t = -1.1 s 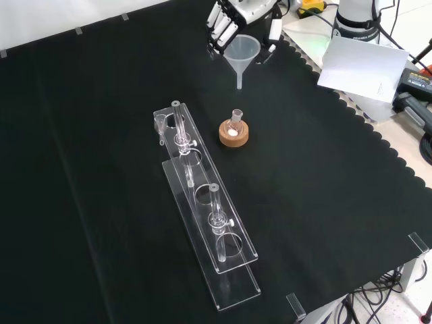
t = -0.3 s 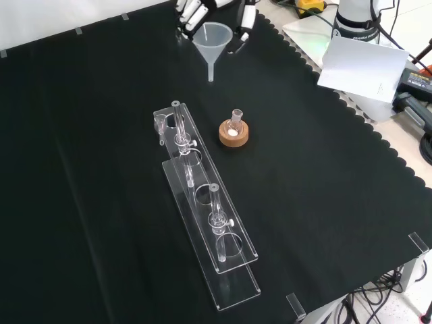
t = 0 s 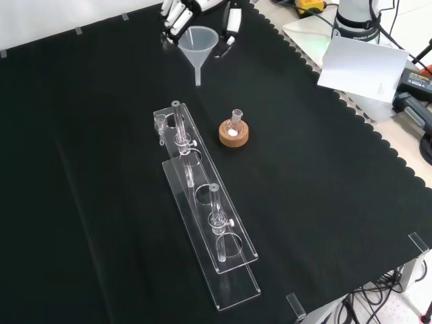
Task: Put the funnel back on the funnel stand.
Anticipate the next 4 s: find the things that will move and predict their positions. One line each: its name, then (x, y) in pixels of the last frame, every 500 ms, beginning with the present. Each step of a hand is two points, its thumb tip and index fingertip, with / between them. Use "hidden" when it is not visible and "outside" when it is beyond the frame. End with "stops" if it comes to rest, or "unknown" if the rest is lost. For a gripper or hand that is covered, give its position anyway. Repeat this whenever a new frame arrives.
translucent plastic funnel: (198, 46) (179, 55) (174, 60) (171, 73) (169, 82) (170, 88) (170, 95) (171, 103) (171, 109)
white and black robot hand: (216, 57)/(171, 43) (198, 66)/(153, 54) (193, 70)/(147, 58) (190, 82)/(143, 73) (189, 90)/(142, 82) (189, 96)/(143, 89) (189, 103)/(143, 98) (195, 103)/(144, 99) (204, 99)/(145, 95)

